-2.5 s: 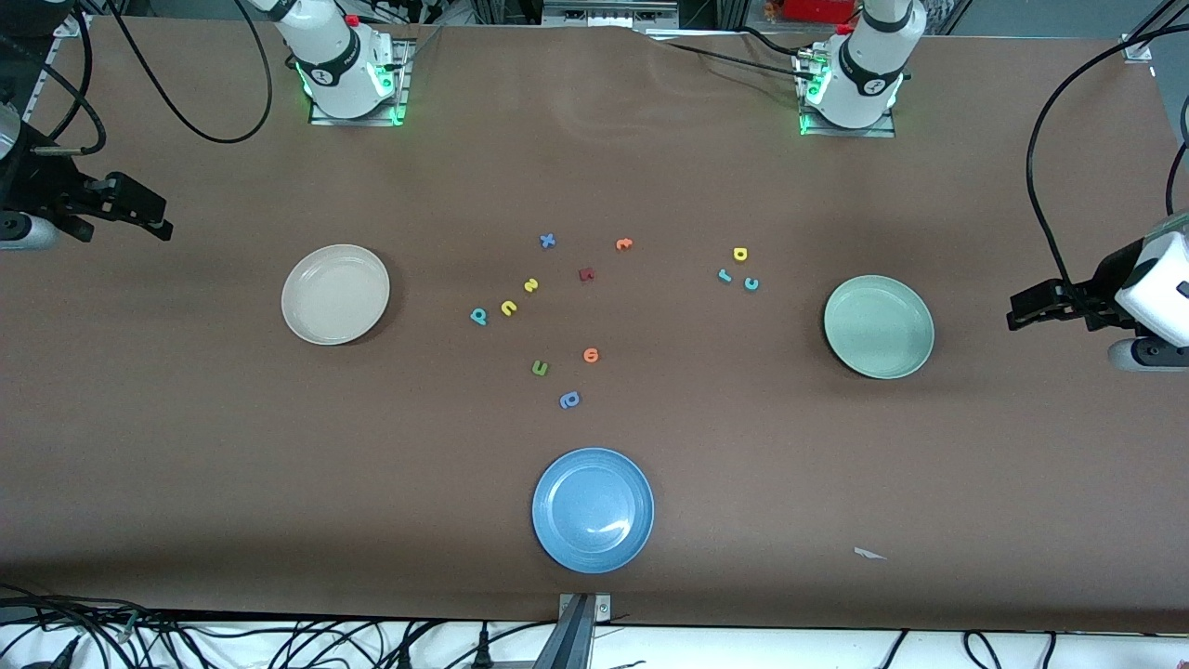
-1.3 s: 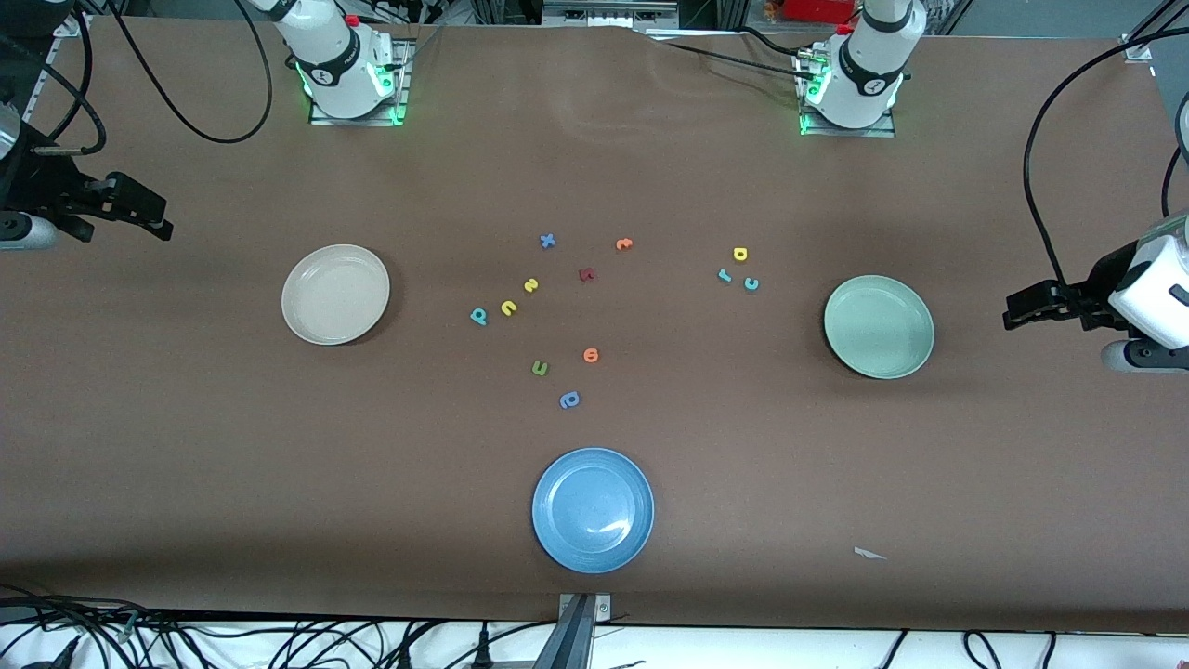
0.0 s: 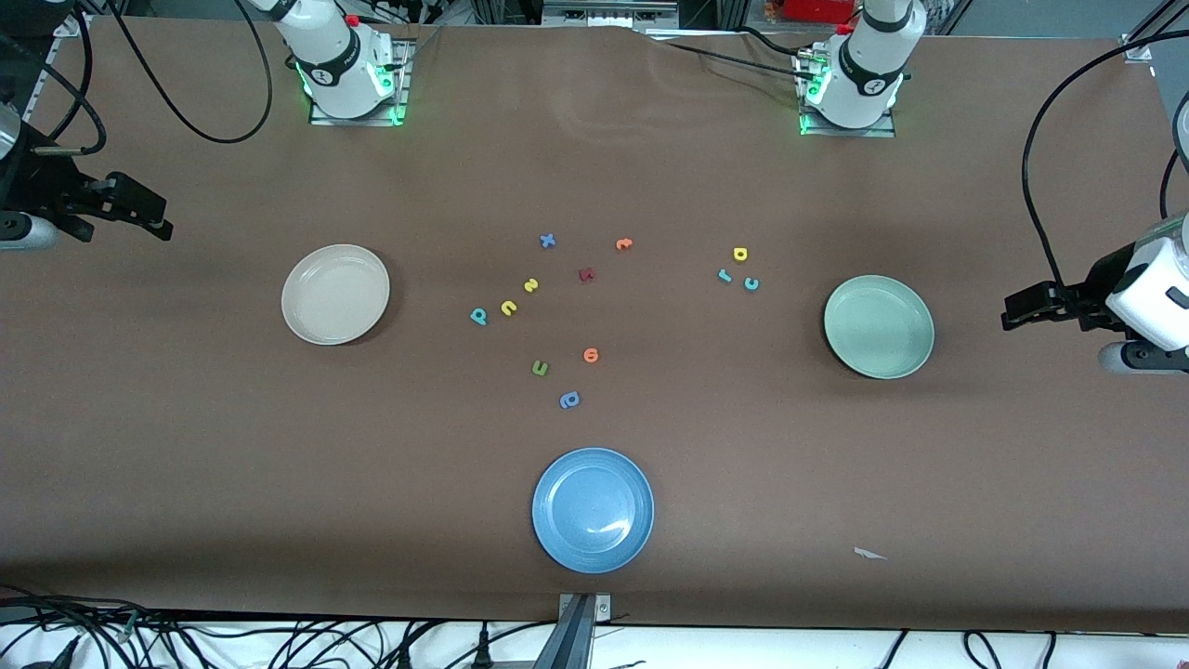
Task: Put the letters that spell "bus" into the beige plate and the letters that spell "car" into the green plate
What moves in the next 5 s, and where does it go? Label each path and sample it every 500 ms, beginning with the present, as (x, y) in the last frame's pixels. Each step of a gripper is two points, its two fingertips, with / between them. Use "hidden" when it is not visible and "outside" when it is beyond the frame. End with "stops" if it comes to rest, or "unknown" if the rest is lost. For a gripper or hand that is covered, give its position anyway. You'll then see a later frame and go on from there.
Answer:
robot's left gripper: (1007, 322)/(1078, 323) (1006, 322)/(1077, 323) (1006, 322)/(1077, 323) (1006, 322)/(1077, 323) (1004, 324)/(1074, 324) (1003, 324)/(1074, 324) (999, 325)/(1070, 326) (996, 324)/(1066, 325) (994, 322)/(1064, 322) (989, 316)/(1057, 318) (931, 306)/(993, 306)
robot's right gripper: (94, 235)/(166, 234) (94, 235)/(166, 234) (94, 235)/(166, 234) (94, 235)/(166, 234) (94, 235)/(166, 234) (94, 235)/(166, 234) (94, 234)/(167, 233) (95, 234)/(167, 233) (131, 236)/(204, 230) (252, 248)/(321, 242) (365, 293)/(422, 285)

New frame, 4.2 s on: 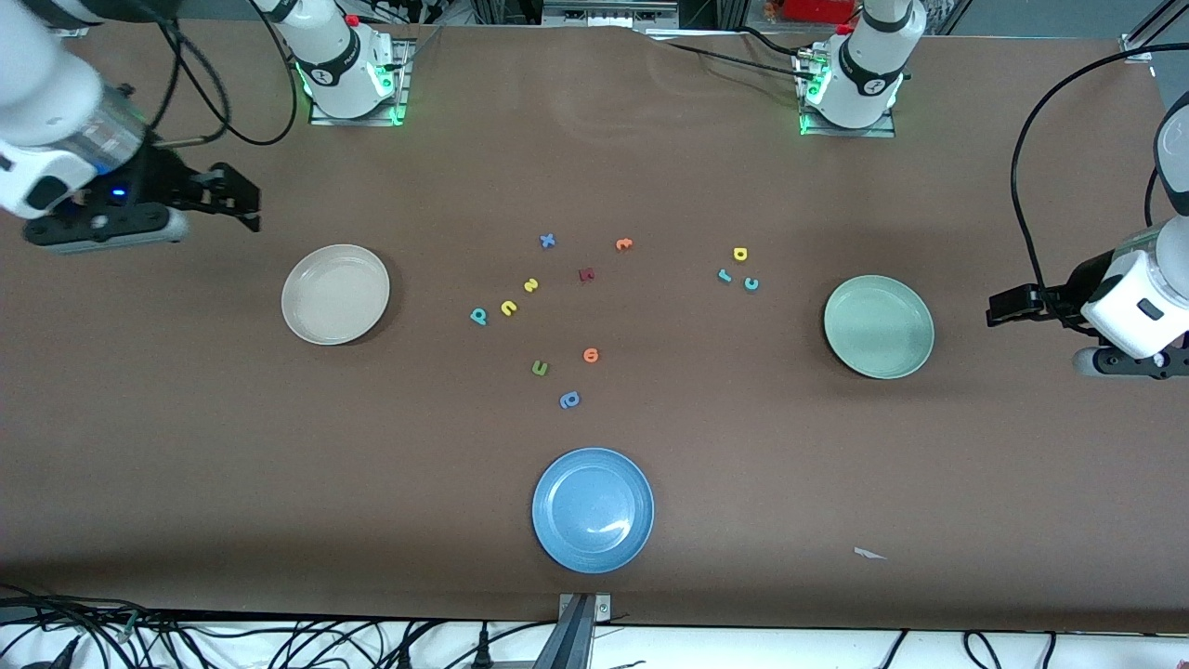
teal letter b: (478, 316) (478, 316) (478, 316) (478, 316) hidden hidden hidden hidden hidden hidden (366, 305)
robot's left gripper: (992, 318)/(1061, 319) (973, 313)/(1039, 315) (881, 295)/(940, 292) (805, 296)/(857, 290) (755, 268)/(801, 262) (735, 254)/(777, 248) (727, 248)/(765, 242) (725, 246)/(758, 241) (725, 250)/(752, 246) stops
robot's right gripper: (180, 236)/(253, 226) (318, 266)/(381, 260) (397, 304)/(449, 296) (436, 310)/(474, 304) (461, 312)/(485, 308) (469, 318)/(486, 315) (463, 323)/(478, 321) (376, 319)/(392, 317) (351, 300)/(366, 298) (340, 303)/(385, 298) (430, 300)/(479, 309)

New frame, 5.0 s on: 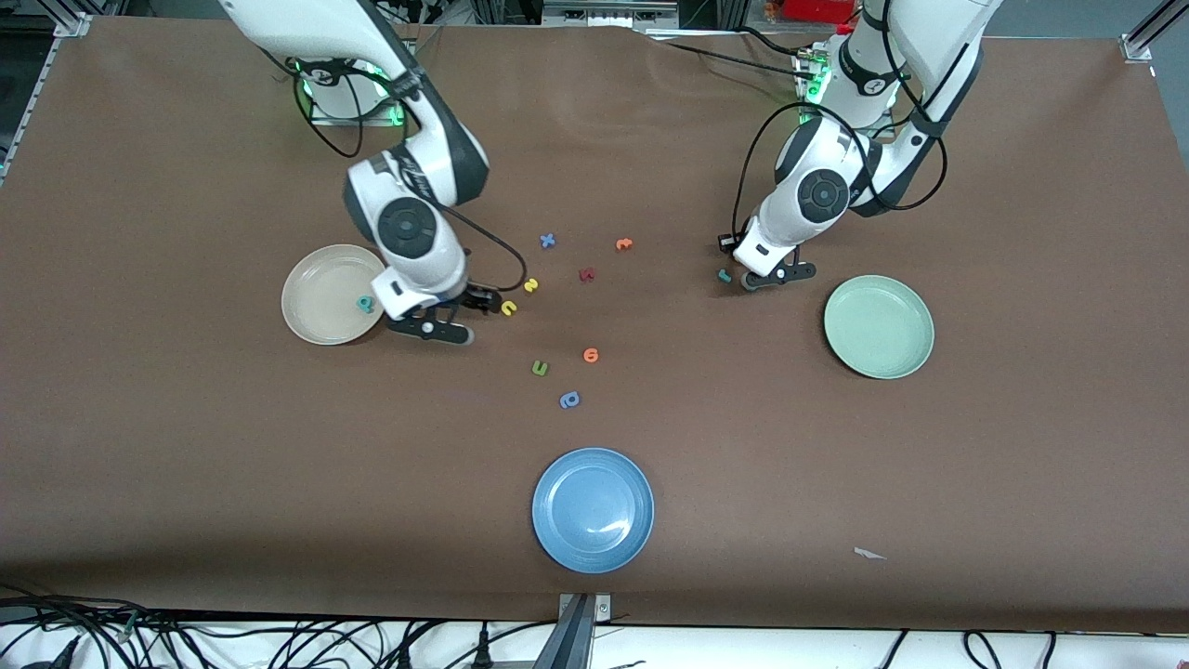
yellow letter u: (509, 307) (509, 307) hidden hidden hidden hidden hidden hidden hidden (355, 266) (355, 266)
robot's left gripper: (732, 250)/(744, 248) (731, 256)/(744, 254) (801, 282)/(814, 279) (868, 302)/(882, 300) (854, 313)/(889, 310) (805, 314)/(852, 304) (752, 297)/(790, 285) (743, 285)/(775, 276) (735, 284)/(766, 276) stops
robot's right gripper: (437, 301)/(485, 311) (484, 313)/(511, 334) (495, 301)/(518, 321) (499, 300)/(516, 316) (503, 303)/(512, 311) (432, 292)/(444, 299) (344, 277)/(357, 281) (334, 262)/(355, 267) (350, 268)/(396, 278) (435, 285)/(475, 300) (495, 283)/(524, 303)

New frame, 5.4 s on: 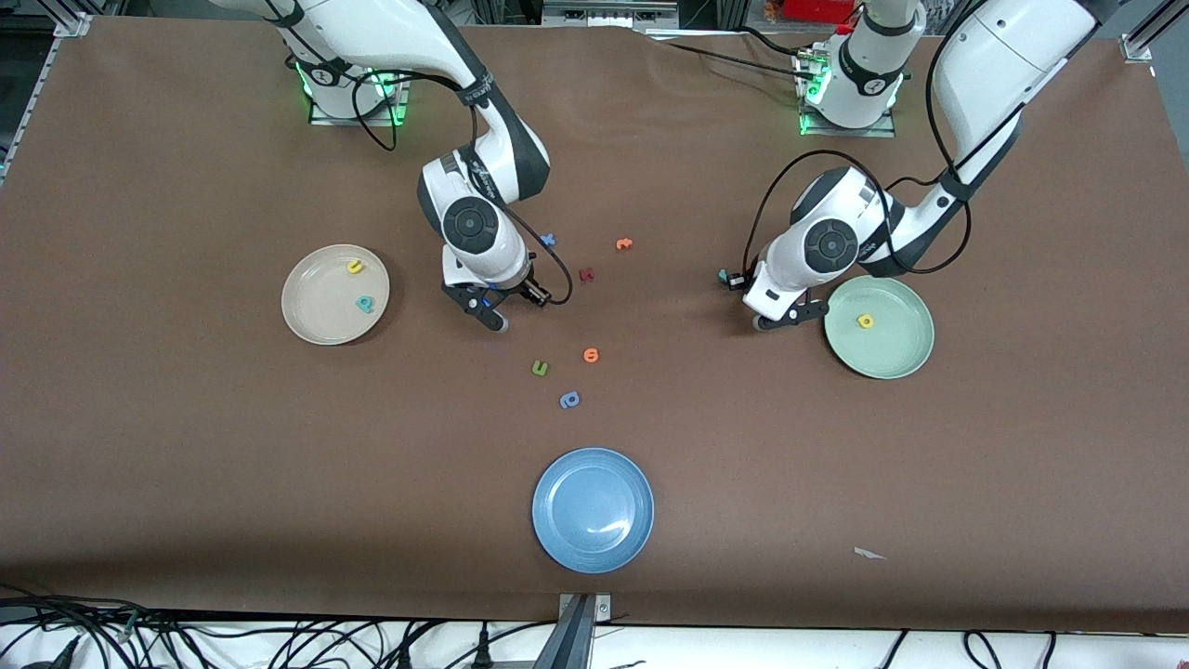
robot's left gripper: (741, 283)/(754, 280) (754, 295)/(767, 291) (821, 308)/(836, 304) (884, 308)/(899, 306) (879, 306)/(901, 304) (853, 312)/(902, 306) (775, 303)/(821, 289) (719, 290)/(758, 275) (716, 283)/(751, 269) (714, 285)/(748, 269) (713, 282)/(741, 270)
robot's right gripper: (513, 281)/(537, 300) (520, 276)/(540, 291) (525, 276)/(542, 289) (531, 281)/(539, 287) (479, 277)/(488, 283) (350, 277)/(361, 280) (311, 277)/(325, 280) (302, 279)/(348, 284) (263, 283)/(321, 281) (205, 269)/(273, 266) (147, 245)/(216, 248)

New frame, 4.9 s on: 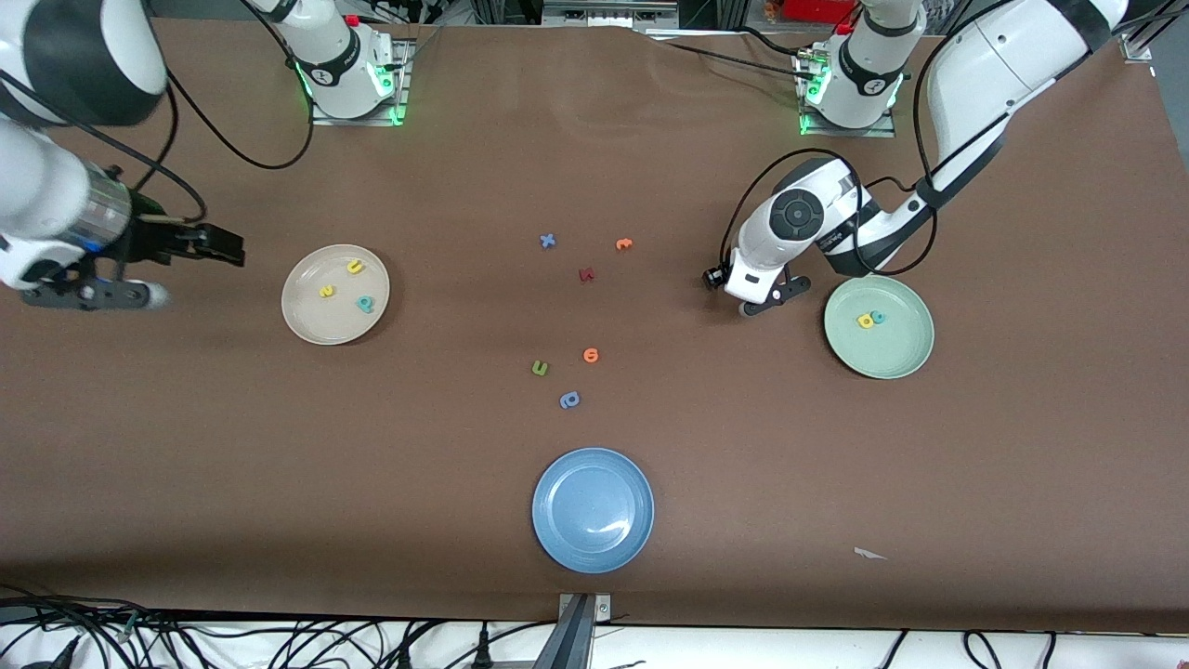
robot's left gripper: (713, 282)/(741, 270) (712, 281)/(735, 270) (712, 280)/(727, 273) (715, 279)/(722, 275) (728, 299)/(735, 295) (824, 320)/(832, 317) (859, 324)/(869, 320) (861, 339)/(901, 326) (893, 348)/(945, 335) (930, 365)/(991, 353) (930, 365)/(991, 353)
robot's right gripper: (168, 256)/(236, 258) (85, 203)/(158, 211) (97, 213)/(170, 220) stops

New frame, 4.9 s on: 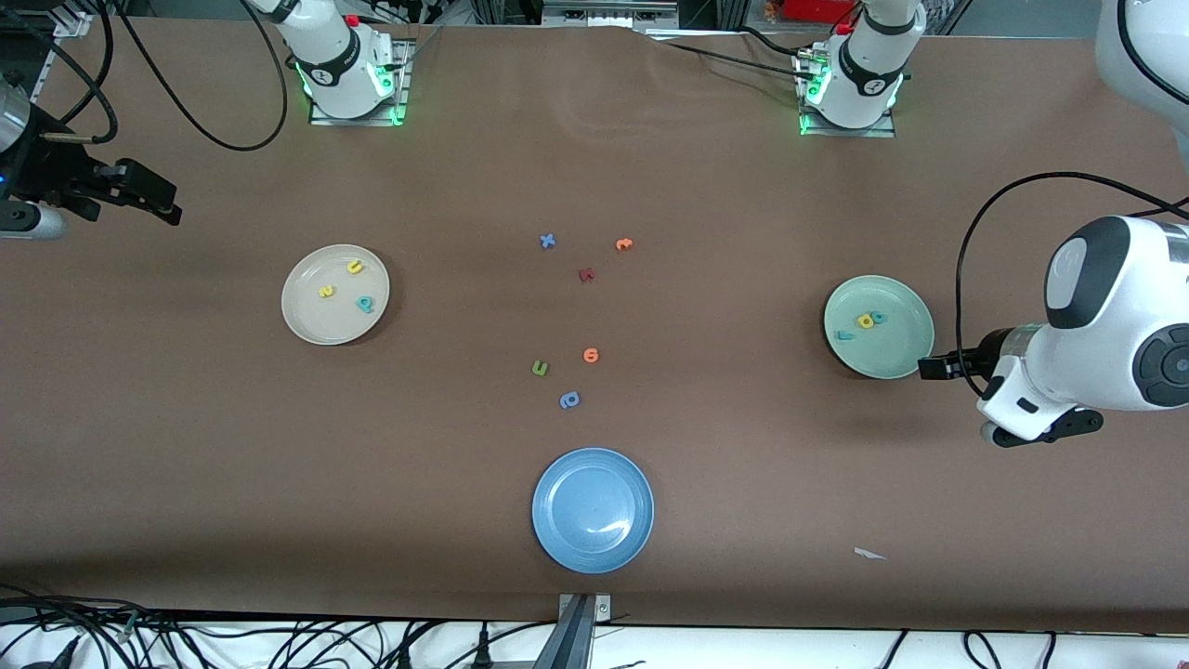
robot's left gripper: (930, 365)/(991, 353) (930, 365)/(992, 353) (925, 363)/(986, 352) (987, 343)/(1055, 336) (984, 340)/(1053, 334) (979, 339)/(1038, 334) (971, 343)/(1033, 338) (978, 338)/(1044, 340) (978, 336)/(1044, 340) (966, 305)/(1036, 314) (971, 300)/(1042, 309)

